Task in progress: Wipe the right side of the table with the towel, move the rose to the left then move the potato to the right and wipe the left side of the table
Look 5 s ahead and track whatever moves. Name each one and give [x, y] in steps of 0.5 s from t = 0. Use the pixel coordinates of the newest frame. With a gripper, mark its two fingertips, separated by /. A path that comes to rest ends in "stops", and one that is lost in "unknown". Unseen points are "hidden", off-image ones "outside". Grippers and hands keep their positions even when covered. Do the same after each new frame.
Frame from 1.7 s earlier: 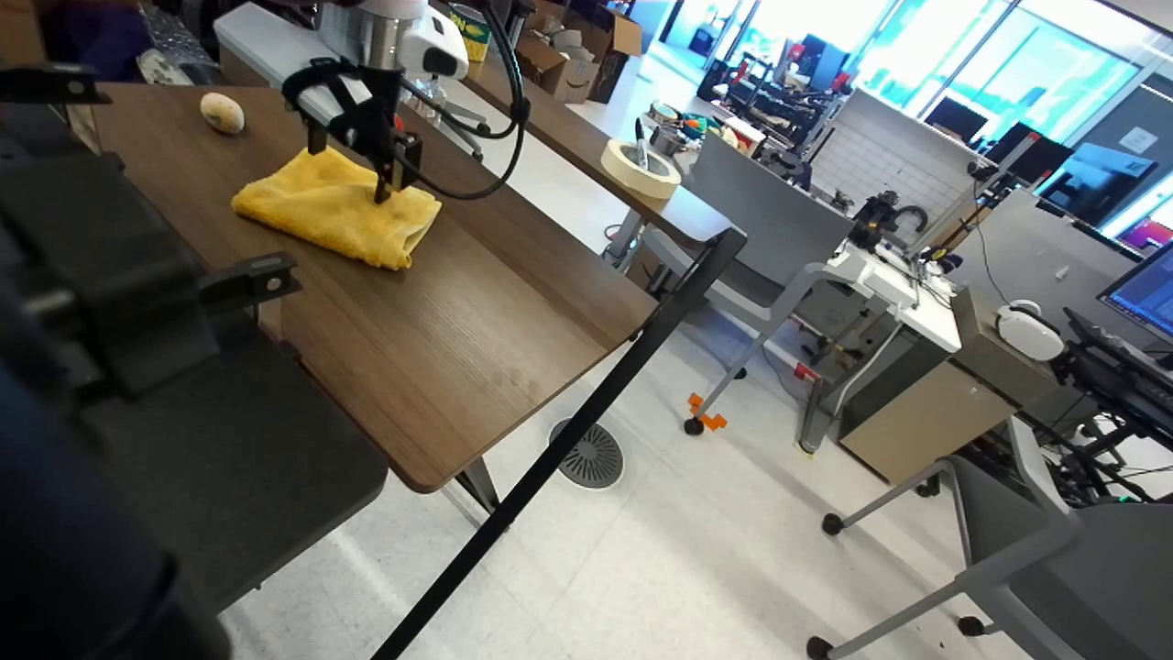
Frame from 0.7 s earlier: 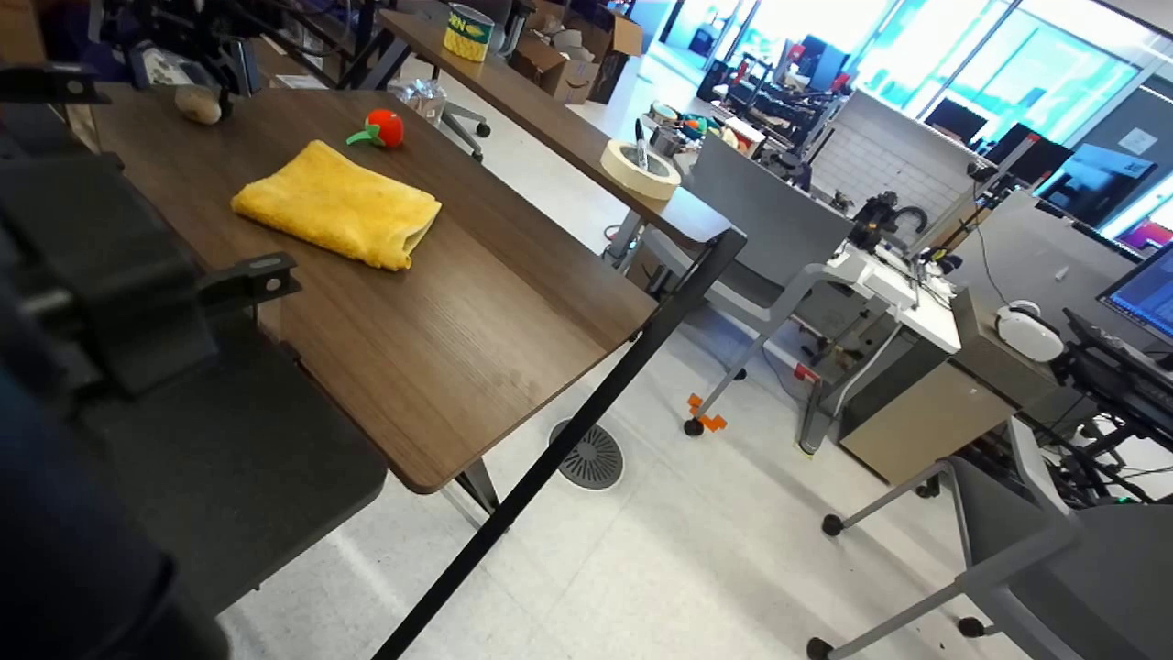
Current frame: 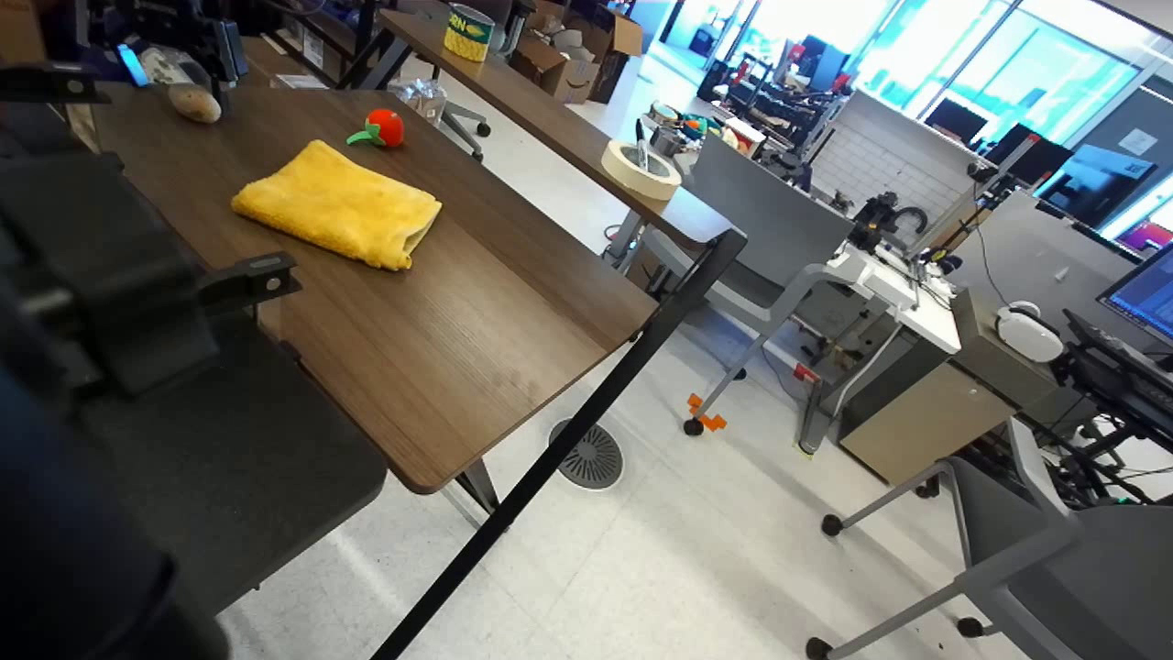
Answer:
tan potato: [194, 103] [205, 105] [216, 108] [217, 102] [211, 100] [211, 97] [211, 97] [216, 100] [221, 103] [226, 107] [231, 111]
gripper: [222, 108]/[143, 92] [248, 105]/[168, 84] [240, 135]/[193, 117] [207, 123]/[206, 123] [208, 117]/[187, 109] [261, 96]/[191, 73] [282, 94]/[199, 69] [256, 108]/[187, 87] [234, 104]/[213, 98] [249, 98]/[248, 98] [287, 112]/[243, 97]

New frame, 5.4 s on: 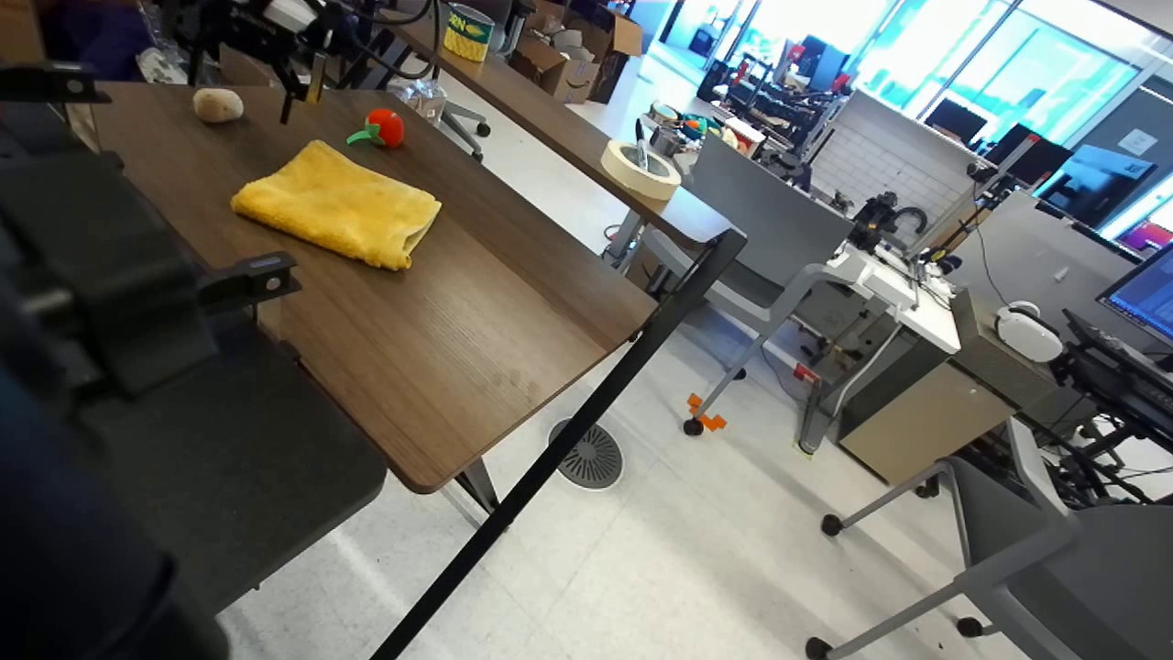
yellow towel: [339, 205] [339, 205] [339, 205] [339, 205] [339, 205] [339, 205] [339, 205] [339, 205] [339, 205] [325, 201] [281, 190]
tan potato: [218, 106] [222, 108] [220, 100] [219, 92] [300, 123] [426, 190] [511, 232] [530, 264] [529, 294] [527, 314] [523, 317]
gripper: [282, 120]/[200, 86] [254, 119]/[166, 79] [212, 117]/[168, 99] [192, 107]/[176, 100] [301, 126]/[287, 120] [440, 214]/[429, 207] [515, 246]/[506, 239] [551, 278]/[545, 273] [539, 311]/[535, 304] [504, 283]/[503, 268] [401, 240]/[391, 211]

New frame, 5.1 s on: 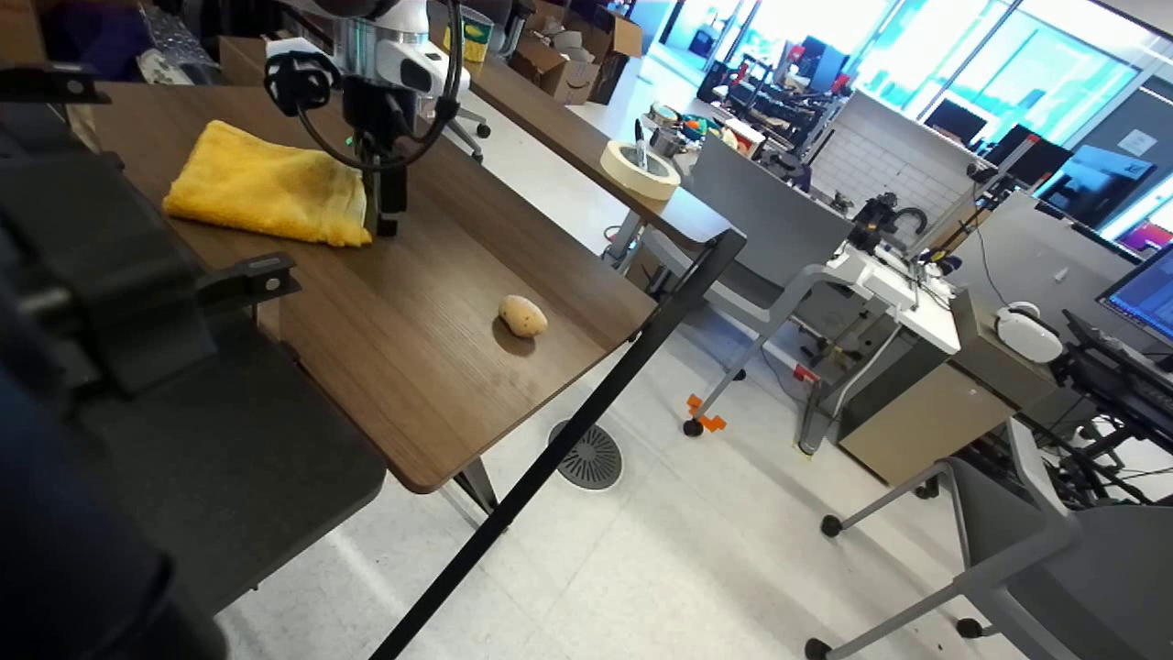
yellow towel: [269, 187] [216, 180] [207, 154] [207, 152] [209, 159] [210, 165] [203, 151] [225, 138] [301, 180] [317, 206] [240, 164]
gripper: [388, 235]/[373, 203] [345, 194]/[304, 157] [262, 114]/[189, 74] [219, 76]/[120, 35] [207, 111]/[102, 63] [255, 183]/[169, 147] [230, 180]/[141, 137] [284, 162]/[208, 128] [340, 219]/[279, 178] [389, 294]/[337, 246] [283, 211]/[217, 163]

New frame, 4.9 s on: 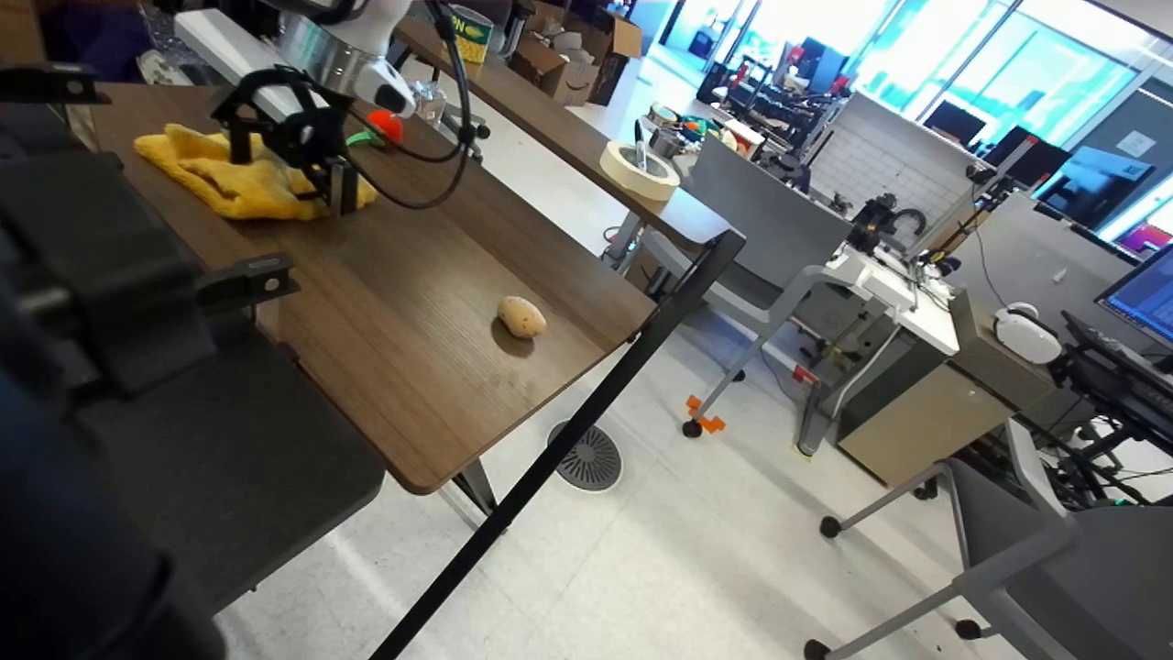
yellow towel: [253, 174] [213, 143] [291, 202] [318, 224] [248, 173] [298, 203] [379, 262] [336, 203] [339, 187] [426, 248] [340, 185]
gripper: [300, 224]/[236, 176] [229, 166]/[150, 123] [324, 241]/[262, 196] [352, 278]/[296, 230] [267, 207]/[197, 158] [335, 253]/[276, 209] [424, 338]/[376, 289] [363, 244]/[305, 207] [386, 207]/[330, 184] [466, 268]/[416, 239] [365, 206]/[310, 173]

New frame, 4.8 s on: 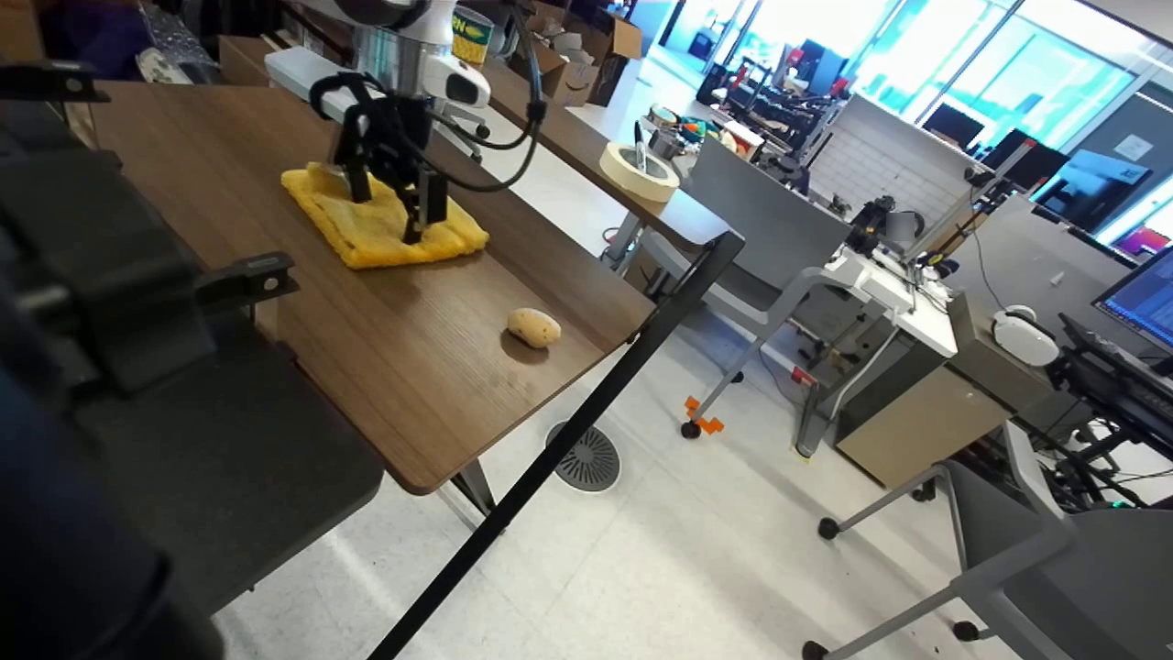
yellow towel: [385, 216] [288, 148] [392, 218] [341, 186] [236, 130] [260, 155] [341, 246] [284, 196] [310, 187] [415, 254] [347, 197]
gripper: [414, 245]/[364, 213] [322, 174]/[263, 139] [419, 255]/[379, 211] [427, 272]/[386, 225] [277, 178]/[217, 135] [308, 206]/[249, 169] [365, 301]/[319, 254] [318, 250]/[262, 206] [313, 203]/[250, 168] [463, 300]/[417, 259] [389, 247]/[341, 204]

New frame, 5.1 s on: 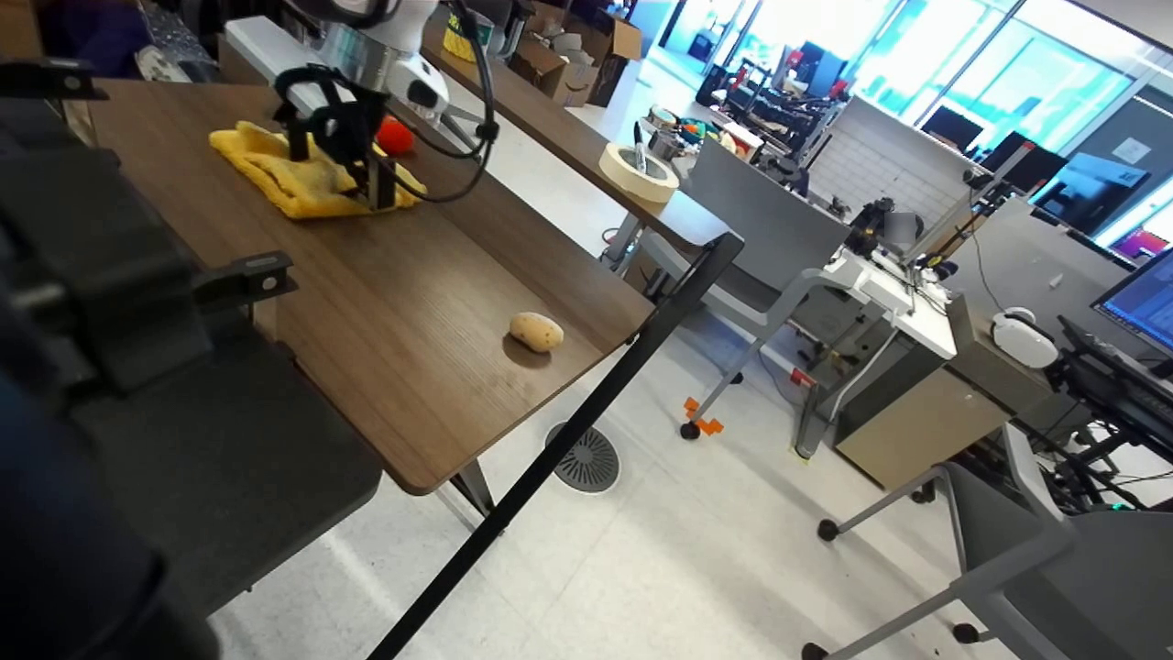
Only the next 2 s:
yellow towel: [315, 172] [260, 161] [296, 208] [321, 226] [323, 224]
gripper: [347, 217]/[294, 173] [286, 201]/[227, 156] [331, 281]/[283, 232] [350, 222]/[292, 175] [315, 126]/[242, 78]

